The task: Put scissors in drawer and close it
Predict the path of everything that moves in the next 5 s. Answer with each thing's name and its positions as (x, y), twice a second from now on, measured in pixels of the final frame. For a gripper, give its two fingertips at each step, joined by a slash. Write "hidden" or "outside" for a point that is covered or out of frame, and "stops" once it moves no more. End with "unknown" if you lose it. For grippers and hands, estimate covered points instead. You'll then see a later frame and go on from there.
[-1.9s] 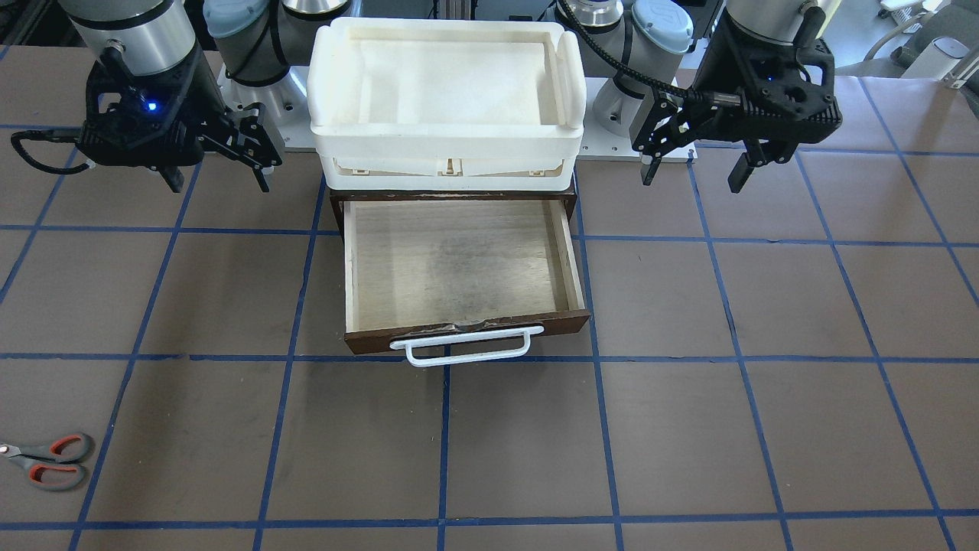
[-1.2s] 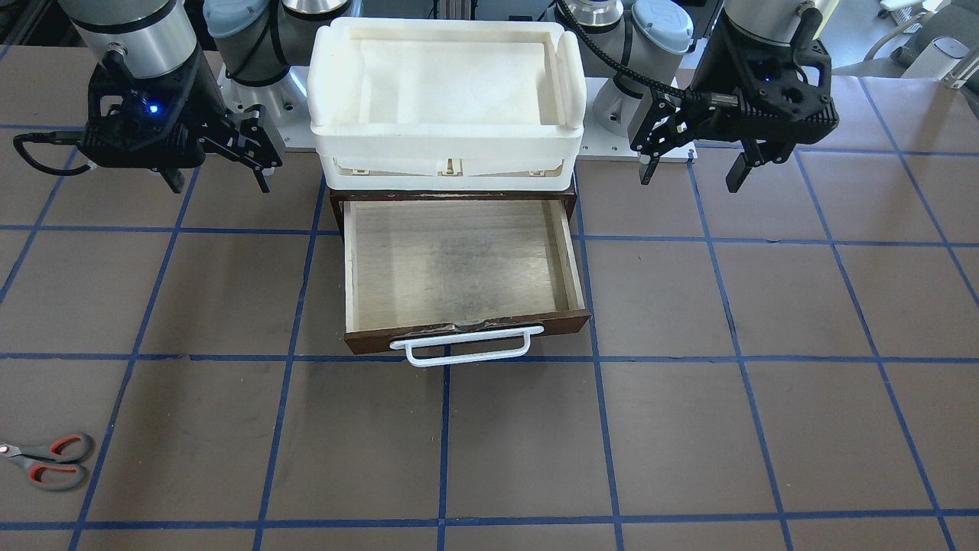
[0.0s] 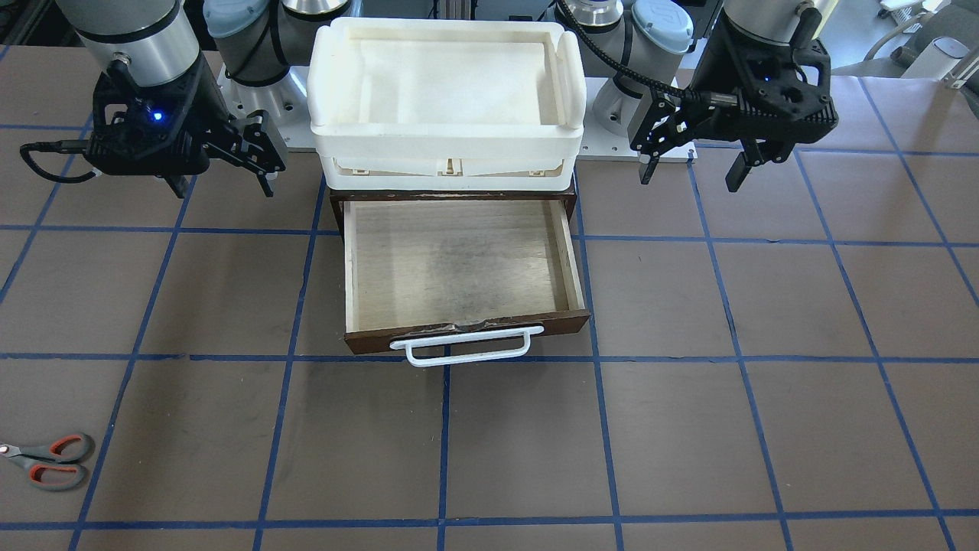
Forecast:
left gripper: (182, 197)/(271, 196) (180, 206)/(269, 201) (173, 219)/(261, 209) (96, 283)/(176, 246) (28, 344)/(100, 286) (12, 391)/(69, 343) (1, 434)/(45, 390) (3, 461)/(43, 404) (6, 480)/(42, 416) (12, 482)/(44, 426) (15, 468)/(29, 441)

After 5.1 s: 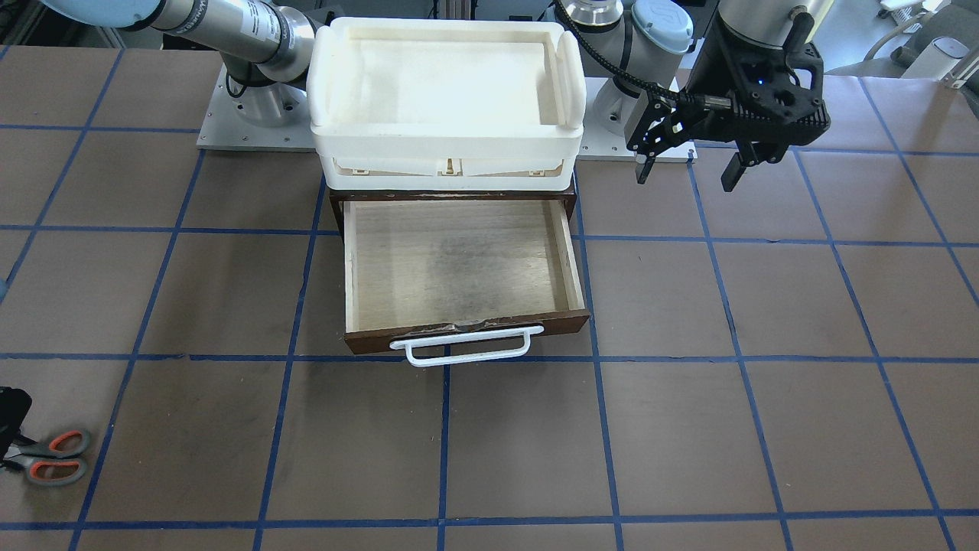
scissors with orange-grey handles: (32, 455) (49, 449) (137, 411) (268, 355) (400, 298) (452, 284) (470, 280) stops
left gripper: (15, 465)/(26, 444) (29, 460)/(37, 439) (114, 422)/(120, 403) (242, 365)/(247, 347) (371, 307)/(374, 292) (431, 295)/(433, 280) (454, 292)/(456, 277) (442, 294)/(454, 274) (418, 298)/(453, 266) (394, 303)/(453, 258) (281, 285)/(364, 261)
right gripper: (639, 184)/(727, 190) (639, 183)/(727, 190) (639, 182)/(727, 190) (639, 182)/(727, 190) (639, 182)/(727, 190) (639, 181)/(726, 189) (639, 181)/(725, 188) (640, 180)/(726, 188) (640, 180)/(727, 187) (641, 179)/(728, 187) (618, 230)/(703, 237)

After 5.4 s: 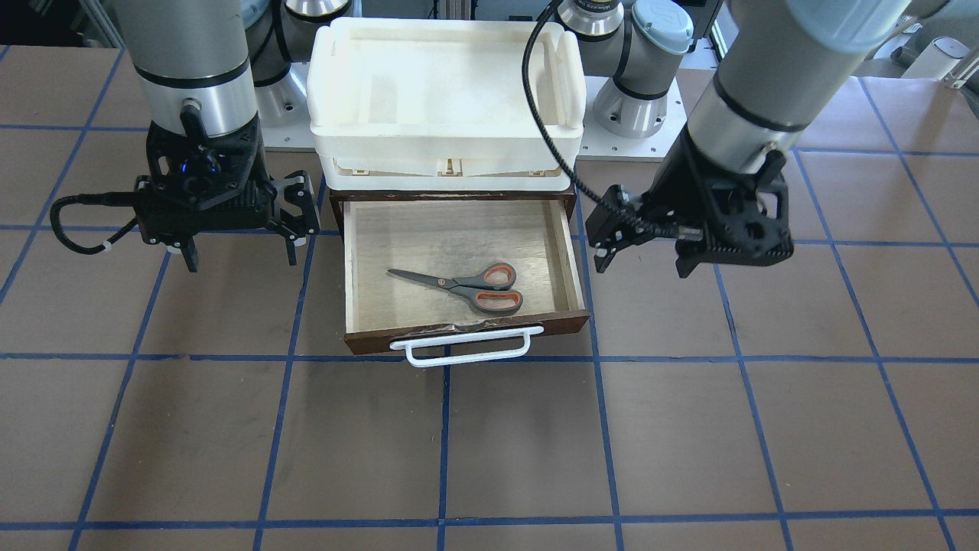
scissors with orange-grey handles: (467, 286) (467, 286) (467, 286) (467, 286) (467, 286) (466, 285) (465, 282) (463, 280) (462, 276) (460, 272) (457, 268)
left gripper: (193, 271)/(294, 265) (171, 259)/(266, 256) (148, 247)/(238, 247) (154, 239)/(243, 239) (168, 232)/(255, 231) (168, 227)/(256, 225) (159, 222)/(249, 220) (152, 217)/(243, 216) (152, 215)/(244, 214) (155, 212)/(247, 212) (167, 210)/(257, 207)
right gripper: (600, 271)/(684, 277) (545, 340)/(630, 344) (490, 410)/(575, 411) (471, 420)/(553, 421) (461, 415)/(538, 416) (456, 406)/(530, 407) (452, 393)/(527, 395) (450, 382)/(525, 383) (449, 375)/(524, 376) (447, 368)/(522, 369) (441, 364)/(516, 365)

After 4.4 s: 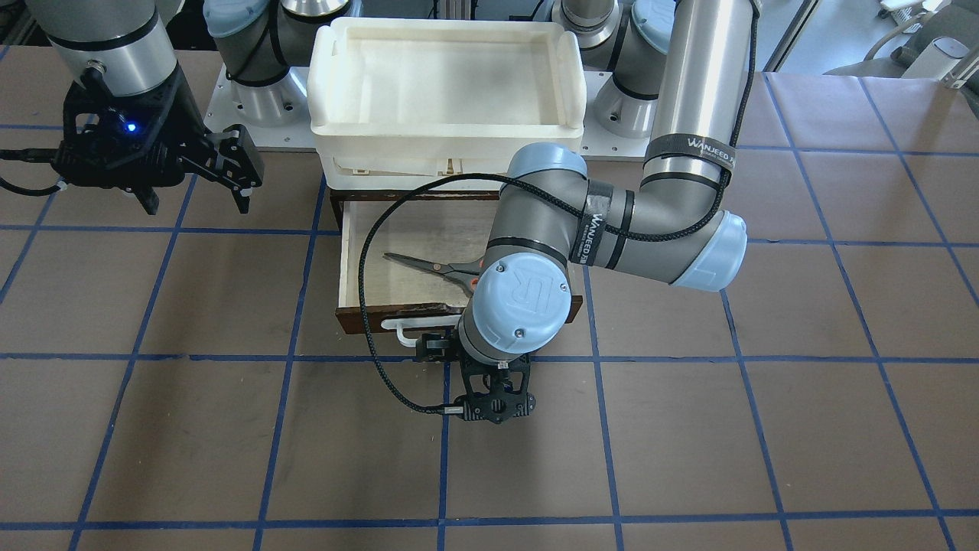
scissors with orange-grey handles: (460, 272) (458, 268) (457, 268) (457, 267) (457, 263) (457, 259) (457, 250) (457, 239) (457, 228) (457, 219) (457, 213)
wooden drawer with white handle: (457, 263) (455, 259) (454, 259) (455, 258) (455, 256) (456, 253) (456, 248) (456, 242) (456, 236) (455, 231) (454, 227)
right gripper: (448, 369)/(523, 370) (441, 363)/(516, 365) (445, 371)/(521, 373) (447, 375)/(524, 377) (443, 362)/(519, 364) (438, 349)/(515, 352) (440, 334)/(516, 338) (444, 320)/(519, 323) (446, 305)/(521, 308) (445, 293)/(520, 296) (445, 282)/(519, 285)

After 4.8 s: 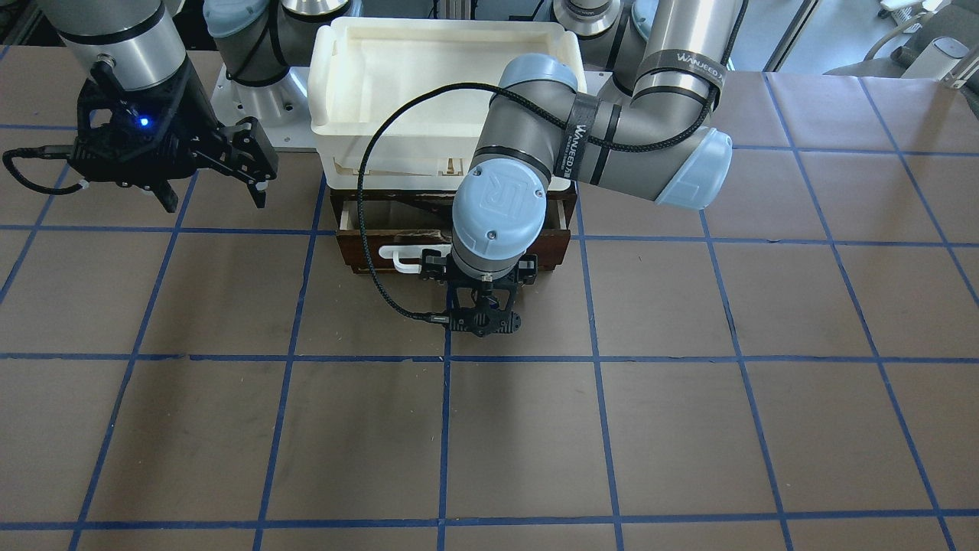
right gripper: (444, 285)/(519, 288) (446, 276)/(521, 279) (449, 268)/(523, 271) (451, 261)/(525, 264) (454, 257)/(528, 260) (469, 257)/(547, 260) (484, 257)/(567, 260) (531, 229)/(614, 227) (571, 199)/(654, 197) (596, 178)/(679, 180) (611, 165)/(694, 170)

